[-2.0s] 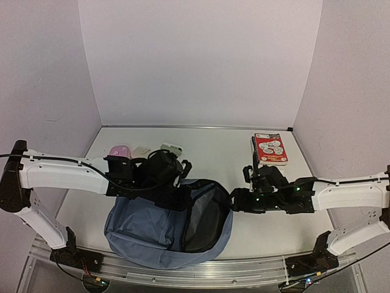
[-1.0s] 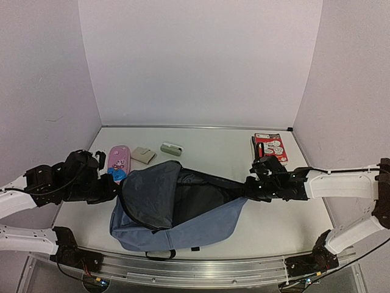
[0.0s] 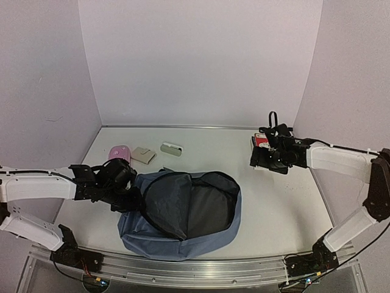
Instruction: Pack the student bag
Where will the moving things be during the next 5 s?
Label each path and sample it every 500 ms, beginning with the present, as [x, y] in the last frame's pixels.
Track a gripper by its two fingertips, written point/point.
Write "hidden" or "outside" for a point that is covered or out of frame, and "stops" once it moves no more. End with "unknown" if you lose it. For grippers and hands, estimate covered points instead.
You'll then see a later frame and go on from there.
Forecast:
red book: [270, 149] [270, 149] [270, 149] [268, 149] [269, 156] [269, 157] [269, 157] [270, 157] [262, 140] [236, 145] [190, 175]
left gripper: [143, 204]/[142, 208] [151, 186]/[144, 191] [160, 167]/[146, 175] [160, 168]/[145, 175] [158, 168]/[143, 176] [155, 168]/[141, 176] [154, 168]/[140, 176] [153, 169]/[139, 177] [158, 164]/[148, 171] [164, 160]/[157, 166] [173, 158]/[166, 163]
right gripper: [250, 164]/[258, 167] [265, 157]/[273, 162] [279, 151]/[288, 157] [280, 157]/[286, 161] [279, 166]/[289, 172] [275, 167]/[287, 177] [274, 167]/[284, 177] [277, 167]/[280, 172] [271, 151]/[273, 154] [251, 155]/[253, 158] [217, 183]/[218, 185]

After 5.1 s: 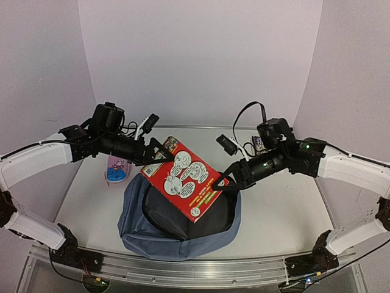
blue backpack: [179, 215] [179, 215] [179, 215] [179, 215] [179, 215] [179, 215] [179, 215] [179, 215] [179, 215] [173, 212] [171, 208]
red book: [184, 179] [177, 178] [178, 164] [181, 153] [186, 157] [220, 161] [223, 164] [220, 170] [221, 186] [219, 197] [206, 197]
left gripper: [174, 158]/[167, 163] [168, 162]/[166, 164] [166, 151]/[164, 154] [166, 141]/[164, 144] [171, 143]/[166, 150] [155, 178]/[141, 188] [154, 189]/[141, 197] [155, 194]/[149, 198] [155, 193]/[152, 195] [157, 173]/[155, 175] [166, 158]/[164, 160]
right gripper: [212, 186]/[214, 189] [205, 177]/[208, 180] [203, 160]/[207, 166] [205, 158]/[208, 163] [205, 158]/[207, 161] [233, 161]/[235, 164] [236, 163]/[238, 166] [234, 169]/[236, 172] [235, 183]/[236, 186] [232, 193]/[234, 196] [220, 193]/[221, 195]

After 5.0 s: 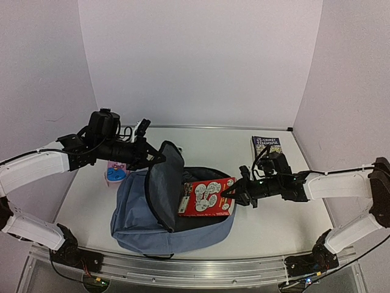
red book: [207, 198] [193, 193] [176, 199] [158, 206] [160, 210] [153, 211] stops
left gripper: [166, 158]/[164, 161] [169, 156]/[167, 159] [173, 154]/[171, 157] [174, 156]/[172, 159] [168, 160]/[166, 162] [164, 164]/[162, 166] [145, 189]/[142, 192] [140, 186]/[133, 191] [141, 174]/[128, 182] [141, 165]/[124, 176] [144, 167]/[128, 178]
right gripper: [221, 193]/[222, 196] [205, 188]/[207, 190] [187, 194]/[189, 197] [176, 204]/[179, 207] [183, 202]/[185, 205] [176, 208]/[179, 211] [180, 187]/[183, 190] [211, 175]/[216, 179] [249, 166]/[256, 172] [279, 160]/[288, 166] [280, 162]/[288, 169]

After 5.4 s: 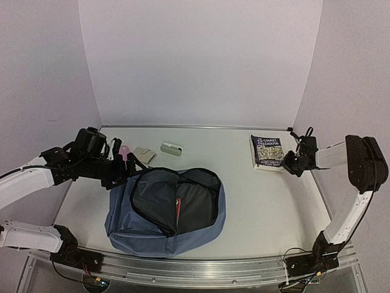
purple Treehouse book: [269, 153] [271, 159] [271, 159] [271, 158] [267, 156] [253, 146] [226, 155] [196, 173] [188, 176] [181, 178] [170, 200]
left gripper: [147, 169]/[131, 180] [151, 173]/[135, 183] [151, 173]/[135, 183] [151, 171]/[135, 181] [151, 167]/[137, 178] [155, 161]/[143, 170] [164, 157]/[154, 168] [174, 163]/[164, 174] [174, 165]/[169, 172] [170, 162]/[168, 165] [166, 156]/[163, 159]
right gripper: [281, 164]/[288, 171] [280, 168]/[288, 176] [278, 167]/[287, 176] [277, 166]/[283, 173] [274, 163]/[277, 167] [263, 154]/[265, 157] [241, 161]/[243, 164] [218, 177]/[220, 179] [213, 179]/[216, 182] [214, 170]/[218, 174] [213, 167]/[220, 174]

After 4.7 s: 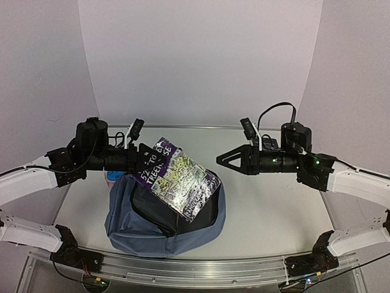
purple Treehouse book: [176, 179] [163, 228] [155, 261] [155, 263] [155, 264] [159, 261] [167, 250] [171, 235] [176, 228] [176, 201] [177, 166]
left gripper: [166, 159]/[164, 162] [166, 161]/[164, 163] [164, 167]/[160, 170] [160, 170]/[150, 176] [157, 173]/[142, 181] [159, 176]/[145, 184] [164, 184]/[153, 190] [171, 194]/[162, 200] [172, 193]/[169, 195] [165, 173]/[163, 176] [156, 144]/[154, 146]
right gripper: [216, 159]/[221, 165] [206, 181]/[214, 187] [190, 210]/[201, 215] [175, 239]/[186, 244] [162, 266]/[172, 271] [167, 261]/[171, 264] [177, 250]/[179, 253] [184, 233]/[186, 235] [189, 223]/[191, 226] [198, 186]/[204, 192] [210, 163]/[215, 174]

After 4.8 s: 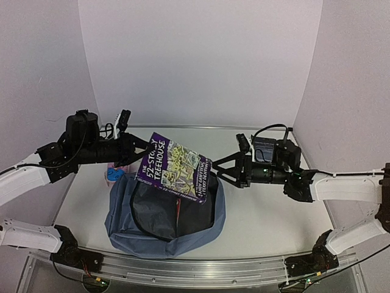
purple Treehouse book: [174, 168] [183, 160] [190, 165] [200, 173] [205, 176] [205, 181] [202, 191] [172, 198] [170, 202] [154, 207] [151, 208]
left gripper: [155, 146]/[153, 148] [159, 140]/[157, 142] [159, 156]/[150, 163] [148, 178]/[134, 189] [143, 191]/[135, 197] [144, 186]/[141, 189] [142, 171]/[140, 174] [147, 170]/[145, 172] [148, 170]/[147, 172] [149, 169]/[147, 172] [139, 181]/[137, 184]
right gripper: [211, 164]/[217, 175] [206, 162]/[211, 172] [207, 165]/[210, 171] [214, 170]/[216, 174] [218, 173]/[220, 177] [217, 178]/[220, 181] [213, 188]/[215, 191] [181, 195]/[183, 198] [180, 197]/[187, 201] [173, 201]/[177, 204] [172, 187]/[176, 191]

